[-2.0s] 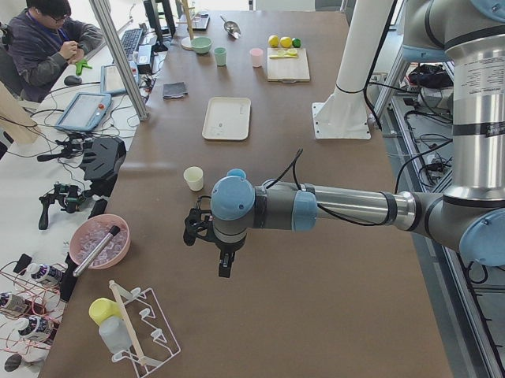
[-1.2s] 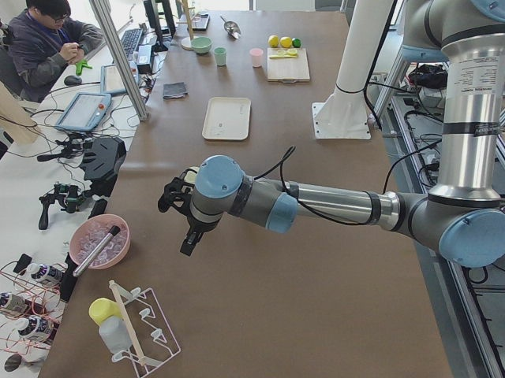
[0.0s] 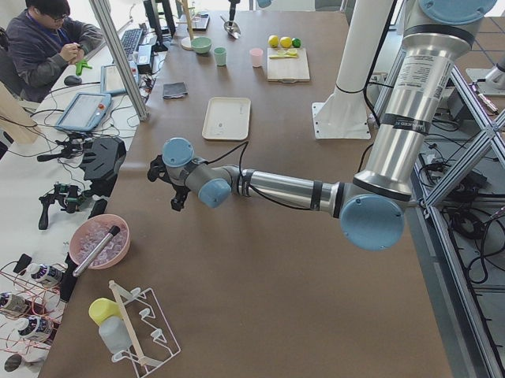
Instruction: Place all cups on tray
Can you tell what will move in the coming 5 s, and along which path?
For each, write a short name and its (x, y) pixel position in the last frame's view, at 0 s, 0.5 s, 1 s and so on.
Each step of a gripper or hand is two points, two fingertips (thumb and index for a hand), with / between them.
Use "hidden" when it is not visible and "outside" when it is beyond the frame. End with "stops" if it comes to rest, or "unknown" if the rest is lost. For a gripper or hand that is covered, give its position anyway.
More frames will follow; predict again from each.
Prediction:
pale yellow cup: hidden hidden (193, 179) (193, 179) (192, 158) (202, 131) (210, 122) stops
robot's left gripper: (182, 206)/(192, 185) (185, 189)/(192, 171) (187, 188)/(192, 174) (192, 186)/(194, 180) (190, 166)/(190, 165) (203, 133)/(203, 132) (211, 126)/(211, 125) (210, 129)/(211, 121) (206, 144)/(211, 128) (221, 177)/(228, 160) (224, 195)/(231, 178)

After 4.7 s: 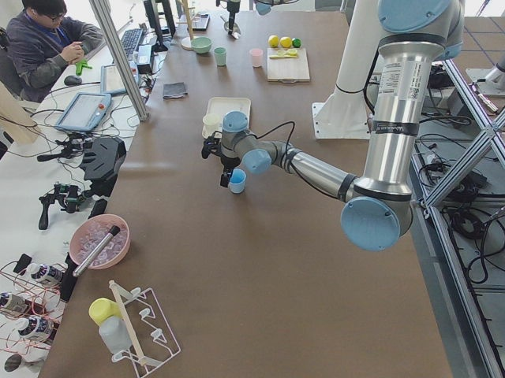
blue cup: (236, 180) (236, 180) (235, 169) (233, 150) (232, 132) (233, 125) (235, 124) (237, 123) (238, 123) hidden hidden
green cup: (220, 56) (220, 56) (220, 56) (220, 56) (220, 56) (220, 56) (220, 56) (220, 56) (220, 56) (219, 61) (216, 70)
hand on the right: (80, 49)/(78, 54) (80, 49)/(78, 54) (80, 47)/(79, 53) (80, 45)/(80, 51) (79, 43)/(81, 49) (74, 33)/(75, 37) (66, 18)/(66, 19) (59, 4)/(57, 1) (57, 4)/(54, 1) (54, 6)/(51, 1) (52, 8)/(49, 3)
robot's left gripper: (225, 188)/(232, 171) (224, 197)/(231, 181) (229, 192)/(232, 185) (229, 174)/(230, 173) (227, 137)/(227, 137) (231, 126)/(231, 126) (233, 128)/(234, 124) (214, 136)/(220, 122) (204, 152)/(213, 137) stops
robot's right gripper: (230, 36)/(231, 28) (229, 37)/(230, 29) (229, 37)/(230, 30) (229, 37)/(230, 30) (229, 37)/(230, 30) (229, 37)/(230, 30) (229, 38)/(229, 30) (221, 41)/(222, 33) (219, 50)/(220, 43) (221, 55)/(221, 52) (215, 54)/(216, 54)

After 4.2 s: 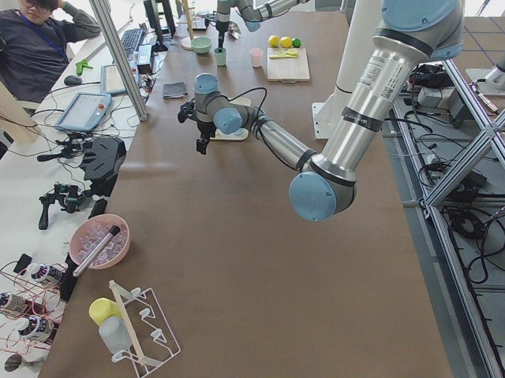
green cup: (220, 56) (218, 65) (215, 73) (214, 83) (217, 95) stops
pink cup: (256, 57) (256, 57) (256, 57) (256, 57) (256, 57) (256, 57) (256, 57) (256, 57) (256, 57) (253, 60) (247, 64)
robot's right gripper: (220, 53)/(221, 46) (220, 54)/(220, 53) (214, 59)/(214, 59) (216, 83)/(216, 83) (218, 93)/(219, 91) (214, 81)/(218, 75) (231, 54)/(233, 47) (246, 45)/(246, 37) (253, 53)/(252, 44) (256, 57)/(255, 49) (252, 57)/(252, 55)

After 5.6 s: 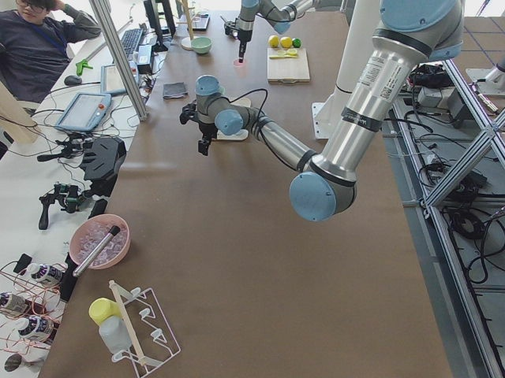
pink cup: (240, 68) (235, 84) (236, 94) (237, 98) stops
robot's left gripper: (205, 155)/(214, 140) (206, 155)/(214, 140) (206, 156)/(215, 141) (206, 157)/(214, 141) (206, 157)/(214, 142) (197, 176)/(206, 160) (196, 222)/(202, 201) (189, 261)/(196, 235) (198, 284)/(206, 255) (211, 294)/(215, 263) (216, 295)/(220, 264)
robot's right gripper: (240, 64)/(240, 64) (236, 80)/(236, 80) (235, 91)/(235, 91) (234, 95)/(237, 89) (233, 92)/(236, 83) (231, 71)/(233, 61) (239, 48)/(241, 38) (245, 17)/(246, 9) (250, 1)/outside outside (255, 2)/outside

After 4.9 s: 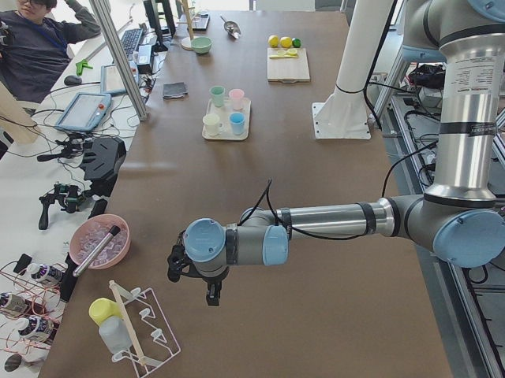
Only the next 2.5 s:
robot's left gripper: (216, 296)/(220, 265) (215, 293)/(219, 262) (214, 291)/(218, 260) (213, 289)/(218, 259) stops

